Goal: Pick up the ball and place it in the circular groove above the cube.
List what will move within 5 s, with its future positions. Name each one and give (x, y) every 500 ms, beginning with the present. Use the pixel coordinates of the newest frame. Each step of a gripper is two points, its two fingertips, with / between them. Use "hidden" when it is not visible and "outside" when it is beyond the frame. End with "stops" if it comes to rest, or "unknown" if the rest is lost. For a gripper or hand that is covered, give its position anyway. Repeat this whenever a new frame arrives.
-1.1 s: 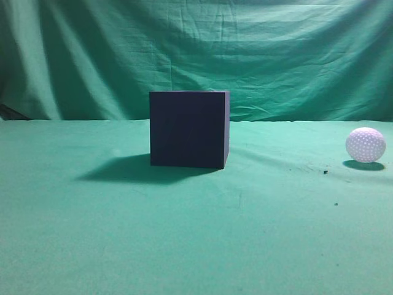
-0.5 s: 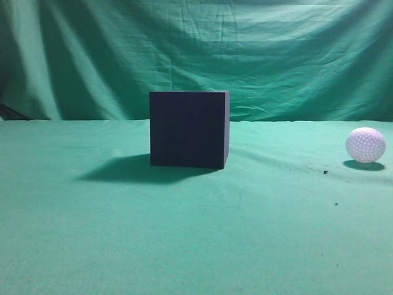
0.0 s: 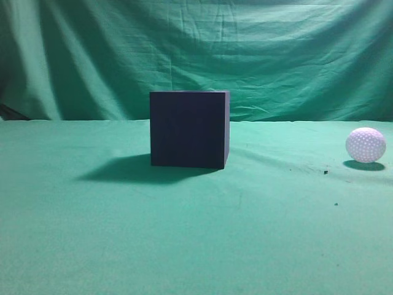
white dimpled ball: (365, 145) (365, 145) (365, 145) (365, 145) (365, 145) (366, 144) (367, 143) (363, 139) (256, 73) (194, 54) (192, 90)
robot's right gripper: outside outside outside outside outside (357, 117)/outside (344, 149)/(385, 142) (352, 152)/(374, 148) (245, 44)/(267, 46) (179, 67)/(200, 69) (169, 73)/(206, 75)

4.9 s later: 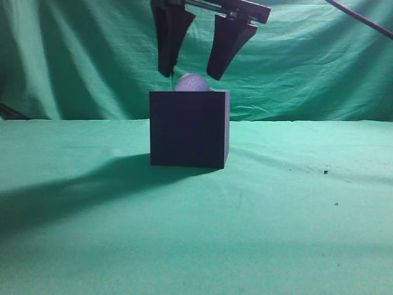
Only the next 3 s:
robot's right gripper: (171, 74)/(205, 76) (195, 16)/(199, 17) outside outside stops

